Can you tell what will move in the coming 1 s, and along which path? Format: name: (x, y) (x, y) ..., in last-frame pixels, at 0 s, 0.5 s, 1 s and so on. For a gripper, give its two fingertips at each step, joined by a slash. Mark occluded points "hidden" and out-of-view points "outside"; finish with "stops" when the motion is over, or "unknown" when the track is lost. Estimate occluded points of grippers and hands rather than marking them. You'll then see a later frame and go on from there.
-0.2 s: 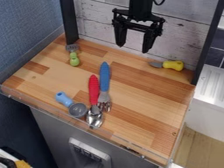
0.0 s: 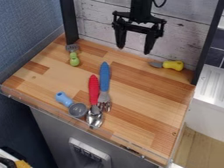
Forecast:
black robot gripper: (121, 48)/(146, 54) (149, 47)/(175, 46) (169, 53)/(192, 47)

